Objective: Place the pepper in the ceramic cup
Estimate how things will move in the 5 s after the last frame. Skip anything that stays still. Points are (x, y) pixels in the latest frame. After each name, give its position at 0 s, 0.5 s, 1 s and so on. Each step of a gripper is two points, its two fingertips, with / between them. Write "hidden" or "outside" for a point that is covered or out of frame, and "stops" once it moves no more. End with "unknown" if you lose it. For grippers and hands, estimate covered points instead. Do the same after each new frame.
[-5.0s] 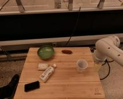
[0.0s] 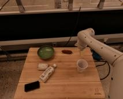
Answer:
dark red pepper: (67, 52) (67, 52) (67, 52) (66, 53) (66, 53) (66, 53) (66, 54) (66, 54) (66, 54) stops
robot's right gripper: (81, 57)/(76, 47) (80, 56)/(74, 46) (78, 55)/(72, 46) (77, 55)/(71, 46) (76, 55)/(70, 46) (75, 56)/(69, 47) (74, 56)/(69, 49) (74, 57)/(68, 49) (74, 57)/(68, 50) (73, 56)/(69, 51) (71, 54)/(69, 52)

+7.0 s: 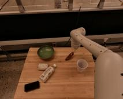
dark red pepper: (70, 56) (70, 56) (71, 56) (71, 56) (71, 56) (71, 56) (71, 56) (71, 56) (73, 55) (74, 53) (78, 55)
robot's right gripper: (76, 54)/(72, 50) (76, 54)/(75, 52) (77, 57)/(72, 52) (78, 58)/(70, 51) (76, 59)/(69, 52) (76, 60)/(68, 53) (73, 59)/(70, 56) (72, 57)/(72, 57) (73, 54)/(73, 54) (76, 54)/(75, 53) (80, 56)/(79, 55)

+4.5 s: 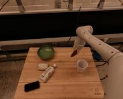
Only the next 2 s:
dark red pepper: (74, 53) (78, 55) (82, 57) (83, 60) (83, 61)
robot's right gripper: (76, 54)/(75, 53) (80, 56)/(79, 55) (84, 58)/(83, 57) (89, 63)/(81, 57) (90, 65)/(79, 57)

